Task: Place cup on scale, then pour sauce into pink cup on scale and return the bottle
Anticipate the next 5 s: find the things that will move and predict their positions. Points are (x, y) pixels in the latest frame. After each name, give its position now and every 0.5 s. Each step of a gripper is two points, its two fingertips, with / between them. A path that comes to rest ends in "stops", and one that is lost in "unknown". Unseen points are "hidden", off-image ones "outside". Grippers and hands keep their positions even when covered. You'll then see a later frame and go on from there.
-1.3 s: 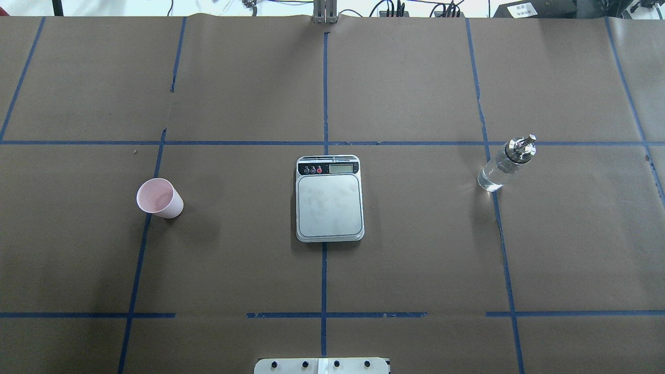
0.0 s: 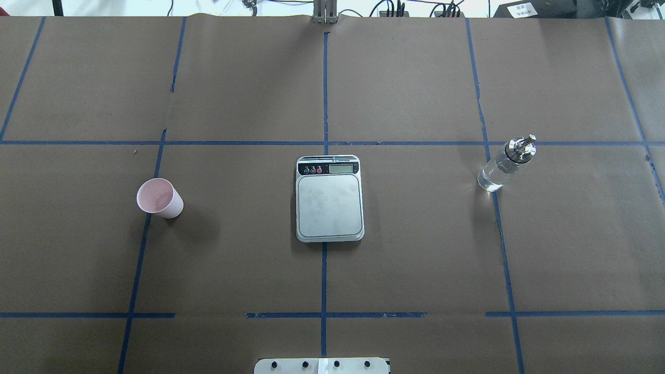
robot's left gripper: outside outside outside/(7, 101) (58, 168)/(98, 159) (91, 197)/(131, 188) (110, 199)/(149, 191) (117, 197)/(156, 190) (124, 200)/(161, 193) (130, 206)/(163, 200) (144, 205)/(155, 203) (149, 200)/(150, 200)

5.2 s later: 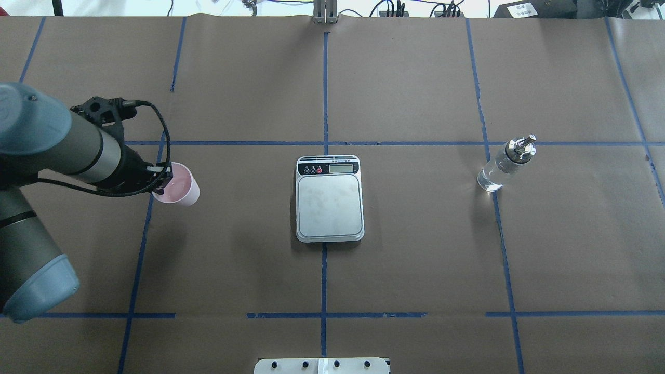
pink cup: (176, 184) (235, 185) (294, 187) (331, 189) stops
robot's left gripper: (160, 191)/(161, 191) (220, 174)/(222, 173) (295, 190)/(296, 190) (319, 199)/(320, 198) (320, 202)/(321, 201) (316, 202)/(318, 202) (304, 208)/(330, 192) (294, 210)/(333, 187) (261, 206)/(308, 187) (183, 151)/(236, 143) (90, 111)/(146, 114)
robot's right gripper: outside outside outside outside outside outside outside outside outside outside (641, 171)/outside

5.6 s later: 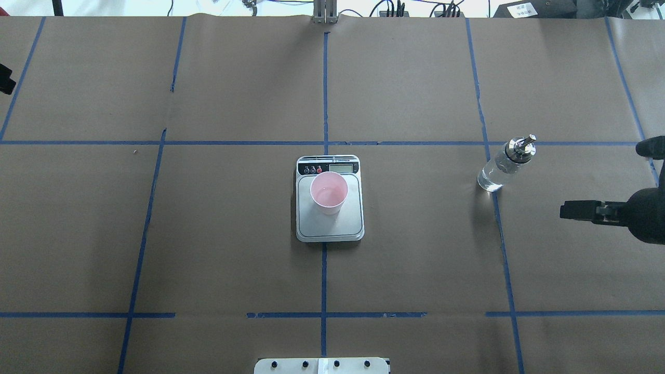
robot's left gripper: outside/(12, 90) outside outside outside outside outside outside outside outside stops
robot's right gripper: (562, 212)/(610, 217) (534, 217)/(576, 218) (524, 218)/(564, 216) (507, 214)/(547, 210) (499, 209)/(539, 203) (494, 186)/(535, 180) (490, 172)/(530, 167) (482, 169)/(521, 164) (477, 163)/(516, 159) (480, 161)/(518, 156) (485, 156)/(514, 153)

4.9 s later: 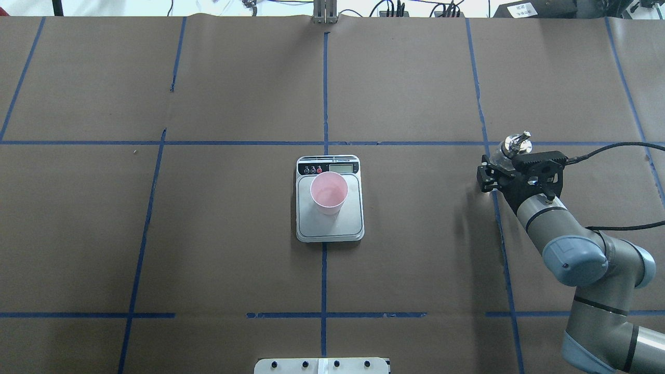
clear glass bottle with metal spout: (503, 163) (509, 149) (511, 132) (494, 118) (469, 106) (444, 97) (430, 117) (416, 136) (413, 143) (411, 141) (413, 136)
robot's right gripper: (483, 158)/(516, 154) (490, 145)/(517, 142) (489, 126)/(518, 123) (481, 112)/(511, 105) (452, 100)/(483, 85) (431, 94)/(459, 74) (406, 107)/(430, 84) (400, 135)/(419, 116) (405, 142)/(421, 125) (402, 138)/(416, 121) (407, 134)/(415, 117)

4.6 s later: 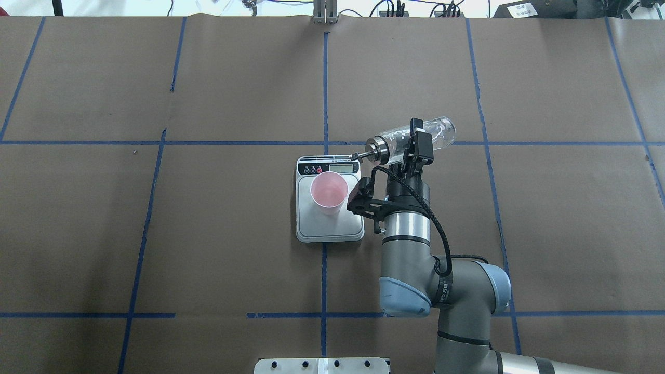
clear glass bottle with metal spout: (410, 139) (414, 135) (417, 132) (418, 130) (420, 126) (417, 129) (414, 132) (412, 135) (412, 139) (406, 143) (400, 148)
robot's right gripper: (403, 137)/(416, 120) (409, 132)/(415, 115) (415, 128)/(415, 112) (418, 126)/(415, 111) (420, 121)/(413, 107) (416, 119)/(410, 104) (410, 125)/(410, 109) (406, 130)/(413, 114) (404, 134)/(416, 117) (396, 137)/(415, 121) (386, 138)/(415, 125)

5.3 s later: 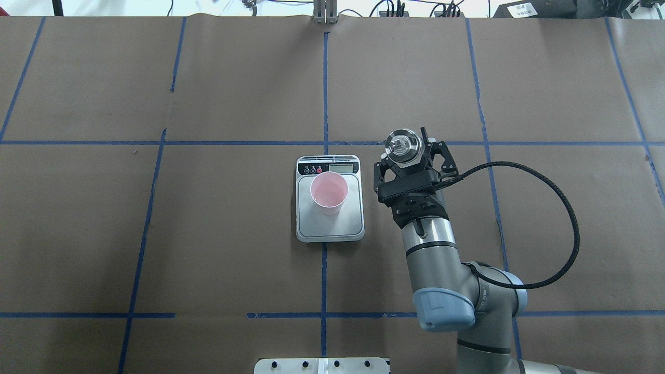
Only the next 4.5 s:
clear glass bottle with metal spout: (404, 153) (449, 153) (495, 144) (513, 144) (513, 148) (512, 152) (510, 156) (508, 159) (506, 161) (505, 164)
robot's right gripper: (391, 141)/(422, 130) (433, 146)/(464, 138) (473, 142)/(503, 139) (499, 137)/(528, 139) (497, 139)/(524, 143) (496, 144)/(524, 146) (495, 147)/(523, 149) (491, 152)/(519, 155) stops

